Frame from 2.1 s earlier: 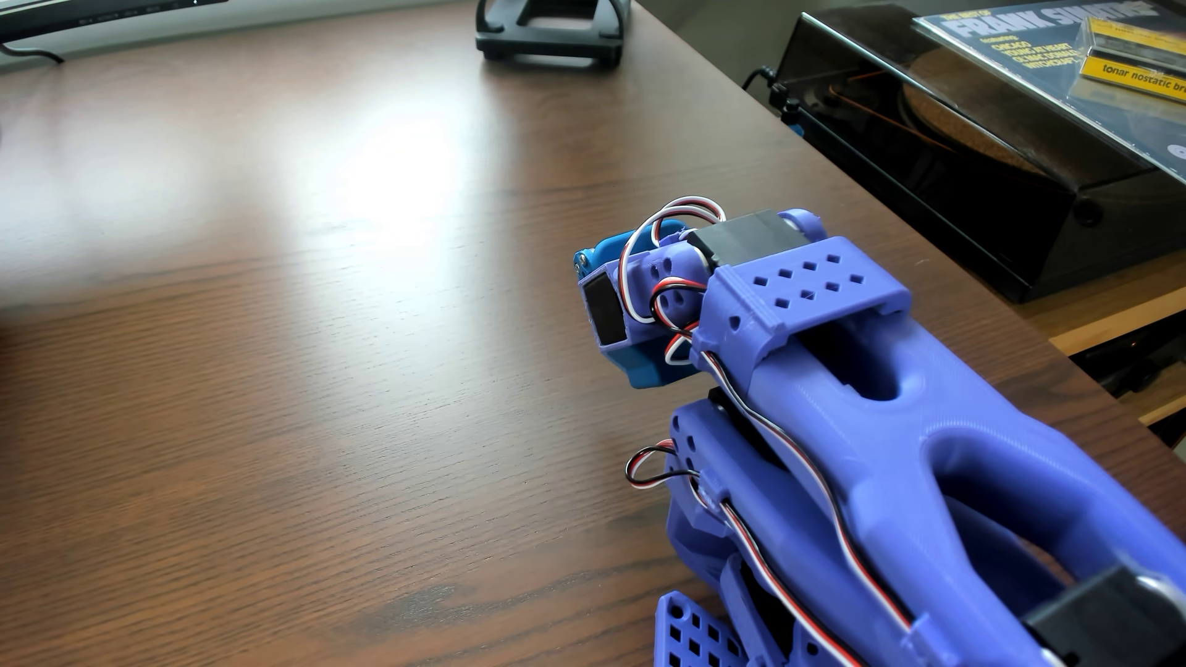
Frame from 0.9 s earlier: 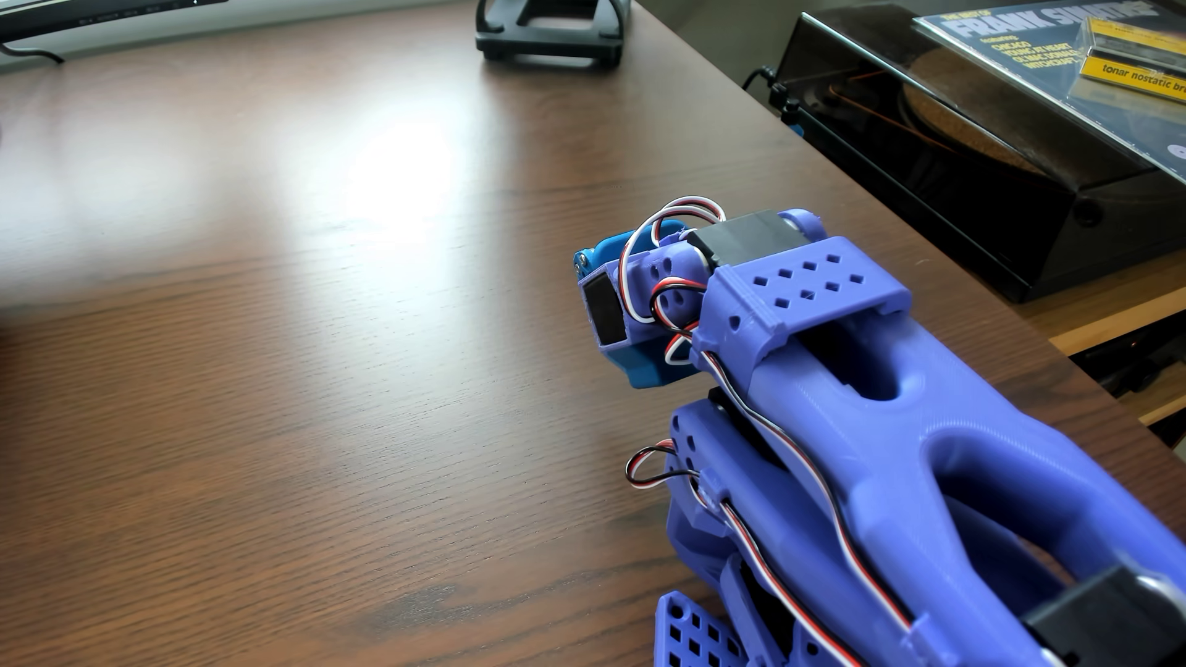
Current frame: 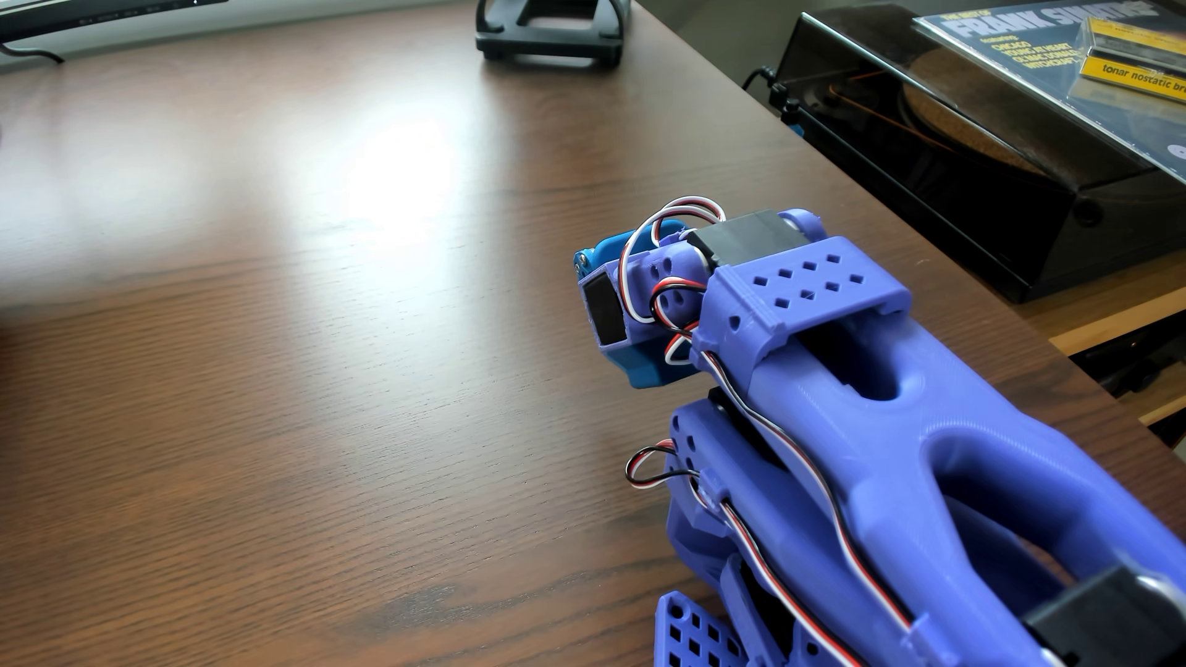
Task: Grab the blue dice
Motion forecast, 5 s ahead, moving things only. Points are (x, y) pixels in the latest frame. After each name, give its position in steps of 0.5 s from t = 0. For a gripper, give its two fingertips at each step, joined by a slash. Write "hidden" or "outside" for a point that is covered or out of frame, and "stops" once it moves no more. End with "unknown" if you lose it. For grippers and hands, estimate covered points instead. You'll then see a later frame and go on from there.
blue robot gripper: (602, 289)/(610, 315) (602, 289)/(610, 315) (631, 167)/(652, 185) (678, 67)/(713, 75) (729, 116)/(770, 119) (739, 179)/(781, 184) (712, 206)/(759, 217) (687, 223)/(739, 236) (699, 237)/(744, 251) (703, 247)/(735, 254) (701, 242)/(726, 243)

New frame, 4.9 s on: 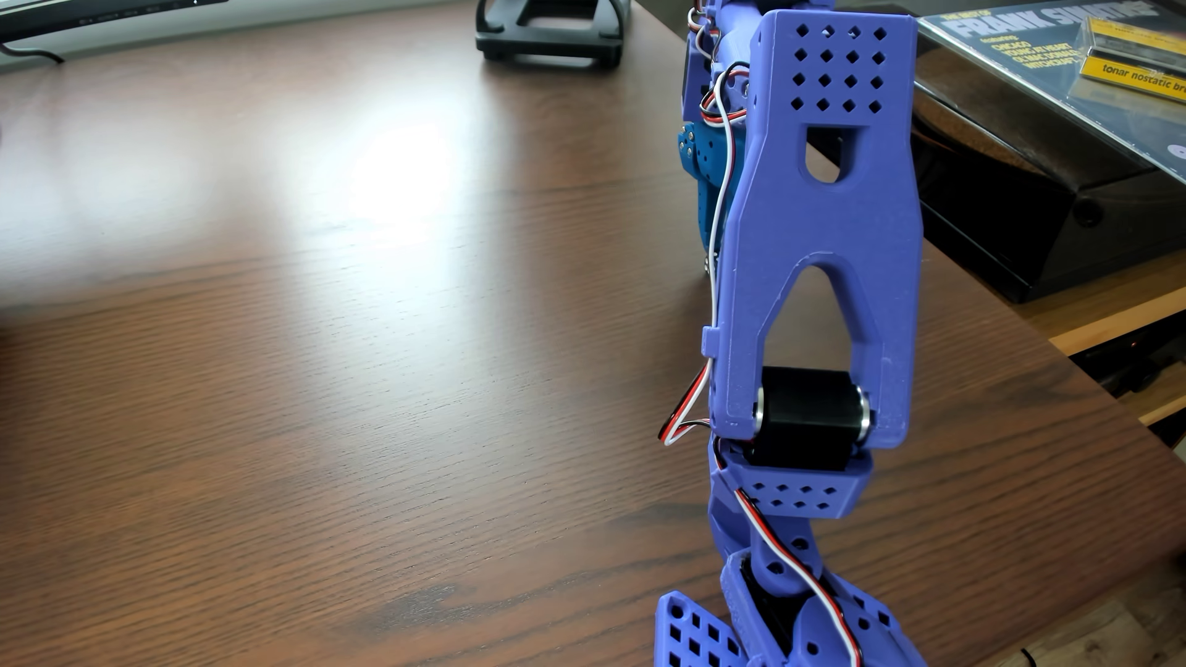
dark blue dice: (717, 254) (669, 156) hidden (565, 172) (495, 206) (510, 232) (421, 300) (332, 368) (261, 422) stops
blue robot gripper: (708, 254)/(732, 256) (660, 163)/(686, 161) outside (554, 154)/(576, 189) (480, 187)/(508, 222) (498, 213)/(517, 246) (515, 213)/(531, 245) (532, 213)/(545, 244) (549, 225)/(561, 255) (573, 284)/(588, 318) (582, 308)/(599, 343)

